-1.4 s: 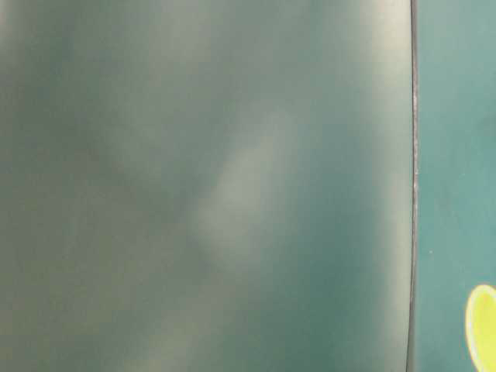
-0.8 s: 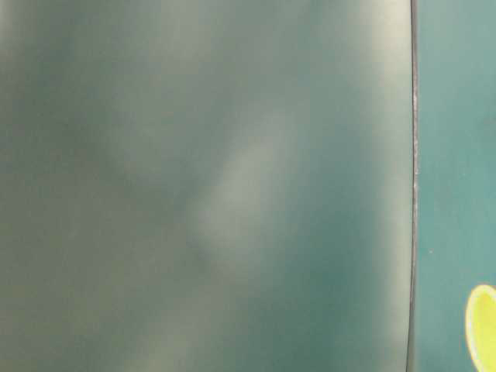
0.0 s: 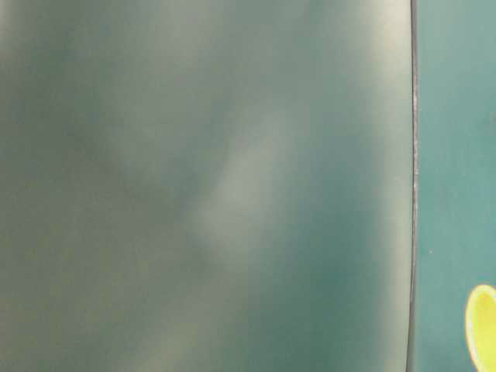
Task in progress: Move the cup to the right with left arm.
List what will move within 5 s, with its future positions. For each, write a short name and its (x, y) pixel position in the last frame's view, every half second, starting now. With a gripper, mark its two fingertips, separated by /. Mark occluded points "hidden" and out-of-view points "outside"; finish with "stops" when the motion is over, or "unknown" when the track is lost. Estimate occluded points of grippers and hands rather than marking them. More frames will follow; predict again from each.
yellow-orange plastic cup: (487, 329) (487, 329) (487, 328) (486, 319) (485, 310) (467, 275) (452, 206) (440, 120) (428, 33) (428, 1) hidden
black and white robot gripper: outside outside (494, 343)/(494, 370) (494, 322)/(494, 360) (494, 309)/(494, 347) (467, 268)/(493, 283) (445, 196)/(481, 199) (429, 108)/(463, 108) (414, 20)/(445, 16) outside outside

